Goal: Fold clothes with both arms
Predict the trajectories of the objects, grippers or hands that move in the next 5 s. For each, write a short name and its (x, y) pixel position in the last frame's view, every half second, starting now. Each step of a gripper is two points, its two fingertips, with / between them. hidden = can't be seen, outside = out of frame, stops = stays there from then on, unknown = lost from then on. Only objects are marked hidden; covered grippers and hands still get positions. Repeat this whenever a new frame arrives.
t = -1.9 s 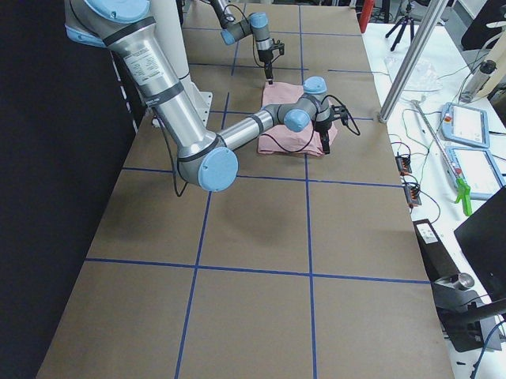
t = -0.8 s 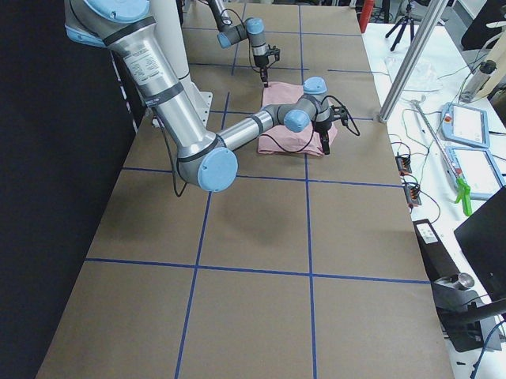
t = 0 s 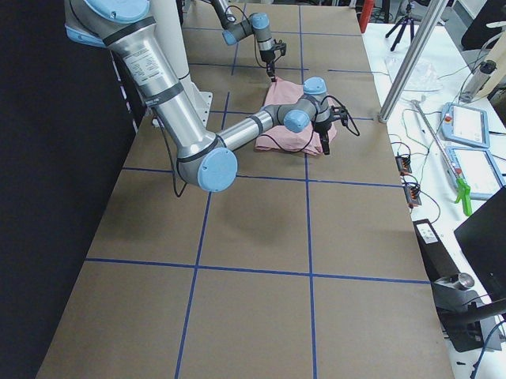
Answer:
pink cloth: (295, 119) (310, 97) (317, 89) (320, 89) (321, 89) (321, 89) (321, 89) (321, 89) (321, 89) (319, 91) (315, 94)
robot's left gripper: (291, 73)/(291, 73) (324, 61)/(324, 61) (343, 59)/(343, 60) (342, 49)/(340, 58) stops
robot's right gripper: (325, 139)/(327, 154) (325, 138)/(327, 153) (323, 133)/(325, 148) (318, 117)/(316, 130) (313, 103)/(310, 113) (306, 103)/(304, 111) (303, 107)/(302, 113) (302, 109)/(300, 114) (300, 111)/(299, 114) (299, 112)/(298, 112) (292, 118)/(291, 119)

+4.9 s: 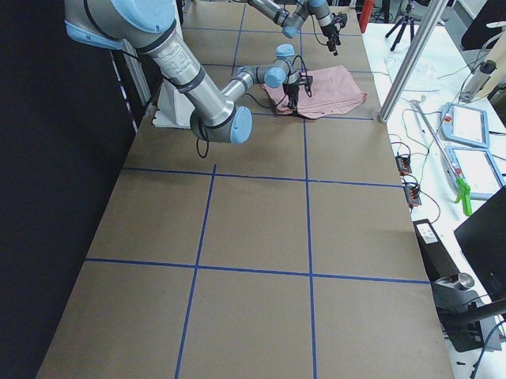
pink cloth: (317, 92) (308, 99) (298, 106) (289, 112) stops
robot's left gripper: (340, 46)/(337, 56) (340, 46)/(337, 56) (337, 48)/(335, 56) (306, 60)/(304, 65) (264, 74)/(263, 78) (247, 84)/(247, 89) (241, 86)/(242, 92) (240, 88)/(240, 93) stops
robot's right gripper: (294, 116)/(294, 116) (269, 123)/(269, 123) (251, 121)/(251, 122) stops

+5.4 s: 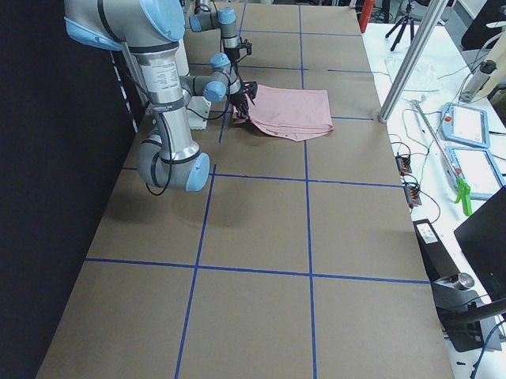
pink cloth: (286, 111) (278, 110) (270, 109) (274, 109) (279, 110) (284, 112) stops
robot's left gripper: (237, 84)/(237, 84) (229, 64)/(229, 64) (231, 65)/(231, 65) (255, 66)/(255, 66) (278, 67)/(278, 67) (308, 74)/(308, 76) (317, 66)/(315, 75) (313, 60)/(310, 68) (308, 37)/(302, 45) (306, 14)/(299, 21) (302, 7)/(297, 15)
robot's right gripper: (249, 121)/(249, 122) (242, 115)/(242, 115) (238, 114)/(238, 115) (255, 115)/(255, 116) (274, 115)/(273, 115) (303, 123)/(303, 125) (319, 116)/(319, 127) (321, 118)/(323, 131) (328, 145)/(335, 161) (326, 192)/(335, 212) (307, 230)/(313, 254)

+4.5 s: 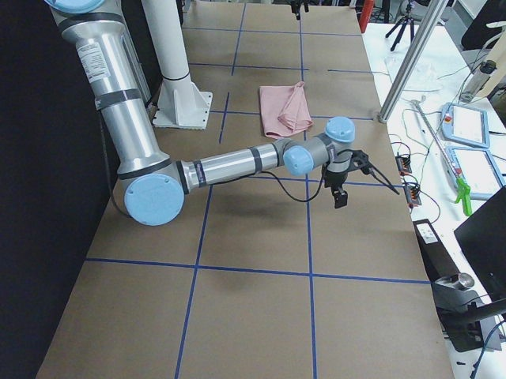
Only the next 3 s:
robot's left gripper: (307, 14)/(299, 21) (302, 8)/(297, 15) outside/(290, 3) outside stops
robot's right gripper: (326, 192)/(336, 211) (307, 230)/(313, 254) (293, 251)/(297, 279) (280, 261)/(283, 291) (278, 262)/(280, 291) (278, 263)/(281, 292) (284, 253)/(287, 282)

